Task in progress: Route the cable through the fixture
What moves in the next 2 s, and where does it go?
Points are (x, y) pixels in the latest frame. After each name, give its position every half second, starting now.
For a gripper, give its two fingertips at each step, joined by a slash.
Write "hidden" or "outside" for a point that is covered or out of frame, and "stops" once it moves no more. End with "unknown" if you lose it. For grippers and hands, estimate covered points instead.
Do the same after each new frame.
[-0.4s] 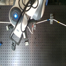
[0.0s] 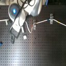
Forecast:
robot's right gripper: (24, 21)/(25, 20) (23, 17)/(23, 16) (22, 18)/(23, 18) (22, 18)/(22, 18) (22, 18)/(21, 18)

